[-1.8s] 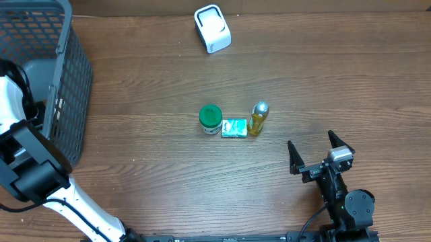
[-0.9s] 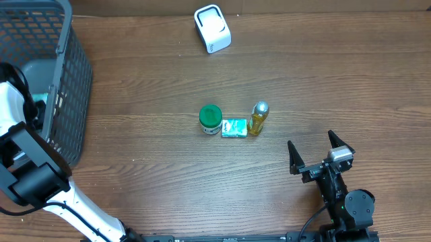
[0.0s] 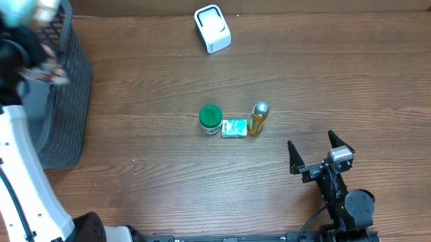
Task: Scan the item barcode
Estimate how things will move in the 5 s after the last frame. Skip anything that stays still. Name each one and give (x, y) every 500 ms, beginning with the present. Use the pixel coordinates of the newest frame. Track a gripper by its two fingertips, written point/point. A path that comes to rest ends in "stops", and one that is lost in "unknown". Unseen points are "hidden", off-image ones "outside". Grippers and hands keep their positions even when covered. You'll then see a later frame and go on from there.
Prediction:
brown and clear snack bag: (44, 42) (126, 66) (156, 112) (158, 124) (156, 126) (153, 127) (158, 129) stops
flat teal packet: (17, 11) (121, 43) (158, 91) (160, 105) (160, 109) (160, 114) (172, 116) (174, 116) (174, 116) (177, 115) (179, 114)
robot's left gripper: (24, 49)/(34, 44) (119, 81)/(127, 78) (147, 118)/(154, 116) (146, 130)/(157, 126) (138, 128)/(166, 122) (143, 108)/(152, 106) (162, 118)/(167, 118) (160, 103)/(173, 102) (158, 116)/(173, 116) (170, 110)/(170, 110) (177, 118)/(177, 118)

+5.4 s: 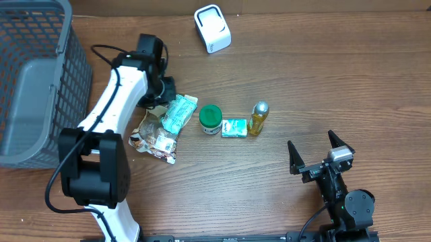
brown and clear snack bag: (160, 130) (163, 130) (167, 131) (169, 131) (164, 127) (160, 125) stops
flat teal packet: (178, 114) (181, 115) (185, 117) (187, 119) (182, 114) (177, 111) stops
robot's left gripper: (163, 101)/(164, 101) (165, 112)/(165, 112) (172, 116)/(173, 116) (160, 126)/(162, 126) (154, 127)/(156, 127) (145, 120)/(148, 119) (124, 97)/(155, 87) stops

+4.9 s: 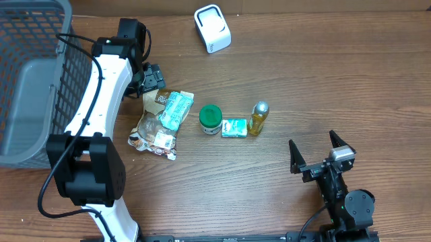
robot's right gripper: (293, 141)/(328, 132) (306, 141)/(343, 133) (315, 116)/(356, 111) (277, 93)/(309, 94) (259, 98)/(289, 109) (247, 99)/(279, 110) (249, 98)/(281, 109) (249, 103)/(280, 115) (250, 109)/(281, 120) (255, 111)/(276, 119) (257, 113)/(274, 117)

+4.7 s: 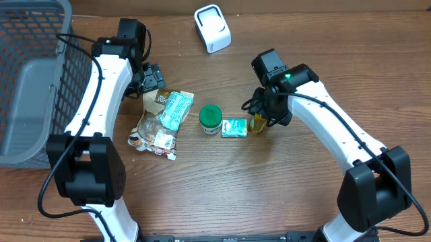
robot's right gripper: (256, 112)/(274, 118) (257, 112)/(273, 115) (258, 111)/(272, 112) (258, 110)/(271, 109) (248, 110)/(280, 104) (248, 111)/(281, 110) (251, 111)/(276, 111) (254, 114)/(273, 114) (253, 113)/(273, 113) (255, 112)/(274, 112) (260, 113)/(271, 113)

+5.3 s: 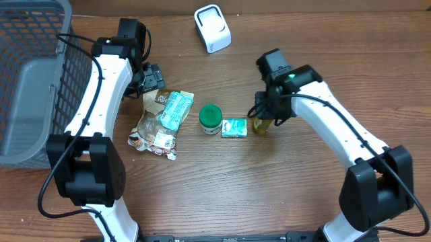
yellow bottle with silver cap: (265, 119) (265, 120) (252, 131) (241, 141) (241, 140) (250, 107) (241, 43) (217, 13) (213, 13) (217, 13) (219, 10)
robot's right gripper: (263, 113)/(273, 113) (281, 103)/(289, 105) (263, 123)/(267, 124) (252, 135)/(256, 135) (252, 135)/(255, 135) (259, 99)/(266, 99) (254, 31)/(263, 29) (207, 27)/(214, 20) (213, 27)/(218, 20) (213, 21)/(218, 14) (212, 20)/(216, 13)

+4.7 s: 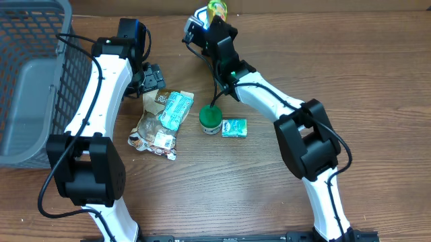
yellow bottle with silver cap: (218, 13) (220, 8) (281, 39) (332, 68) (340, 87) (348, 101) (351, 103) (351, 104) (352, 102) (351, 104) (354, 101)
robot's right gripper: (214, 27)/(218, 20) (217, 15)/(222, 9) (256, 13)/(266, 9) (336, 60)/(345, 61) (350, 88)/(358, 91) (351, 92)/(359, 96) (353, 92)/(364, 98) (348, 85)/(372, 97) (351, 65)/(377, 75) (277, 63)/(303, 62) (242, 91)/(245, 90)

